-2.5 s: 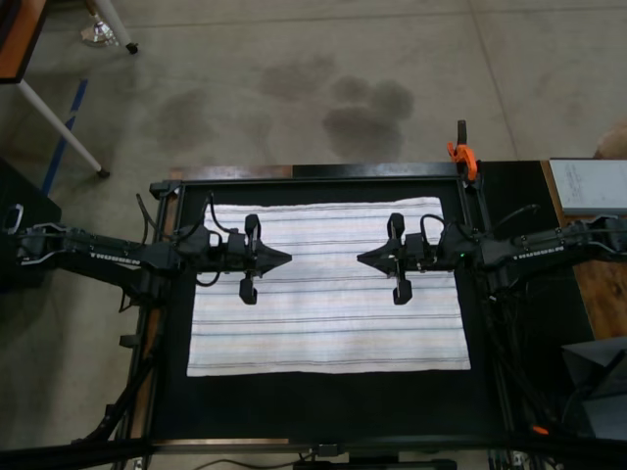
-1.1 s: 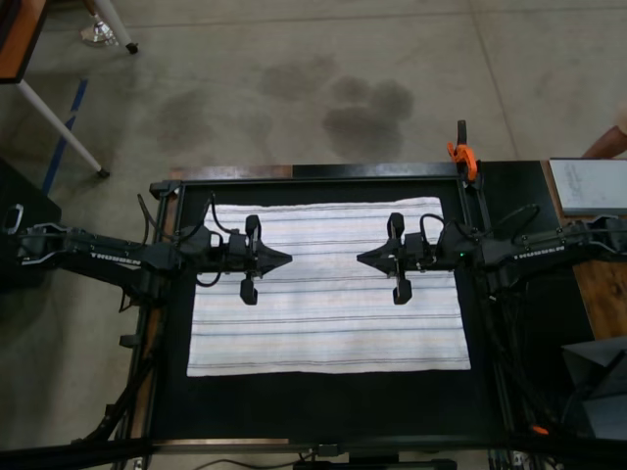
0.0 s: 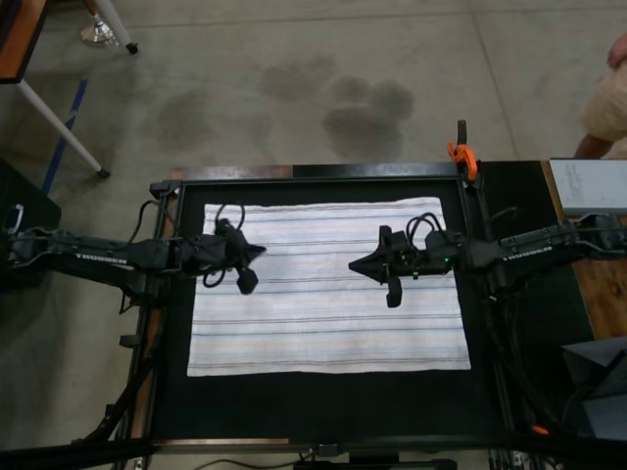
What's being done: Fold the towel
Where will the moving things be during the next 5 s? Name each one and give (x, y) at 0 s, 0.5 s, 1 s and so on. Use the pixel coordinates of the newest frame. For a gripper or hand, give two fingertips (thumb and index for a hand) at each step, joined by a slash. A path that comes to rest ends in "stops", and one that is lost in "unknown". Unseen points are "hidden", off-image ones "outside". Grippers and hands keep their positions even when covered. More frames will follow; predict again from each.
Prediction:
white striped towel: (327, 288) (327, 288) (327, 288) (327, 288) (327, 288) (327, 288) (328, 288) (330, 288) (337, 289) (343, 290) (349, 291)
left gripper: (265, 248)/(265, 251) (226, 225)/(222, 230) (220, 206)/(208, 215) (218, 205)/(204, 214) (216, 206)/(206, 213) (213, 208)/(210, 211) (224, 205)/(221, 208) (239, 204)/(236, 207) (266, 206)/(264, 209) (294, 209)/(291, 212) (318, 211)/(316, 215)
human hand: (616, 68)/(609, 65) (599, 79)/(594, 75) (588, 77)/(581, 72) (594, 79)/(587, 74) outside outside outside outside outside outside outside

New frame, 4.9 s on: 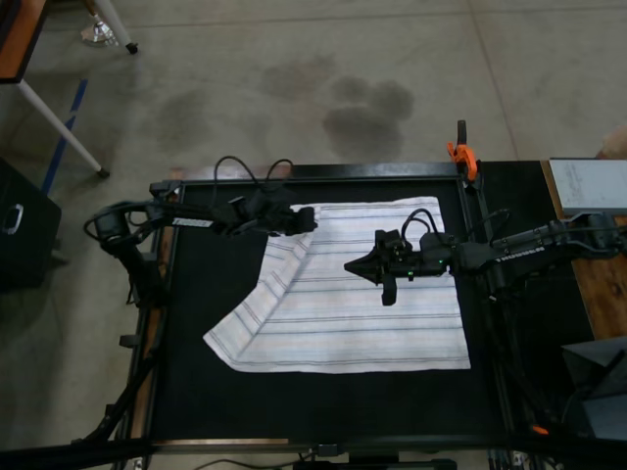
white striped towel: (348, 291) (352, 290) (357, 289) stops
left gripper: (315, 211)/(313, 213) (329, 215)/(325, 220) (343, 220)/(337, 227) (350, 225)/(341, 235) (325, 238)/(317, 248) (308, 255)/(301, 263) stops
right gripper: (344, 265)/(344, 268) (344, 266)/(344, 269) (344, 267)/(344, 270) (344, 269)/(344, 272) (347, 272)/(348, 275) (355, 255)/(357, 260) (364, 238)/(368, 249) (370, 228)/(374, 242) (368, 228)/(372, 241) (367, 228)/(371, 239) (371, 231)/(372, 234)

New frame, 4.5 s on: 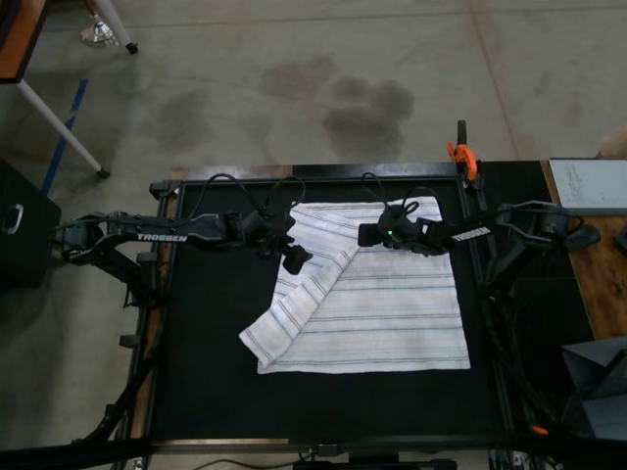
white striped towel: (361, 288) (362, 287) (367, 286) (375, 285) (382, 284) (387, 283) stops
left gripper: (312, 255)/(305, 263) (312, 255)/(305, 263) (312, 255)/(305, 263) (312, 255)/(305, 263) (312, 255)/(305, 263) (312, 255)/(305, 263) (312, 256)/(304, 265) (305, 276)/(297, 285) (297, 296)/(289, 305) (295, 303)/(287, 311) (295, 303)/(287, 311)
right gripper: (367, 228)/(370, 239) (372, 231)/(373, 233) (388, 224)/(389, 227) (405, 218)/(407, 221) (418, 213)/(421, 217) (425, 210)/(430, 217) (429, 209)/(436, 218) (398, 236)/(405, 246) (367, 263)/(374, 274) (339, 274)/(349, 284) (338, 269)/(350, 278)

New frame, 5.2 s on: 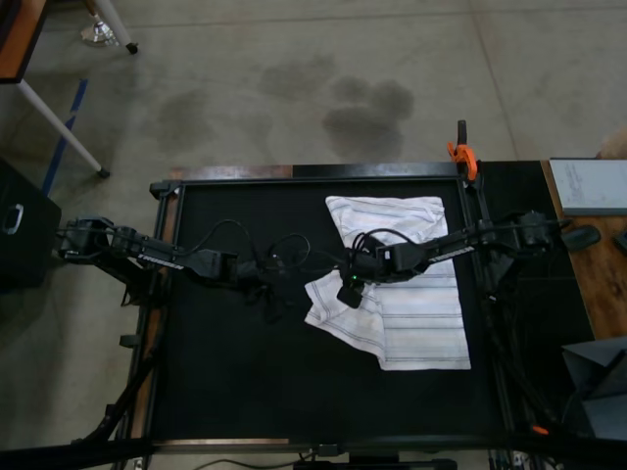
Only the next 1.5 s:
right gripper: (342, 265)/(355, 275) (353, 259)/(364, 268) (356, 261)/(362, 266) (358, 261)/(361, 264)

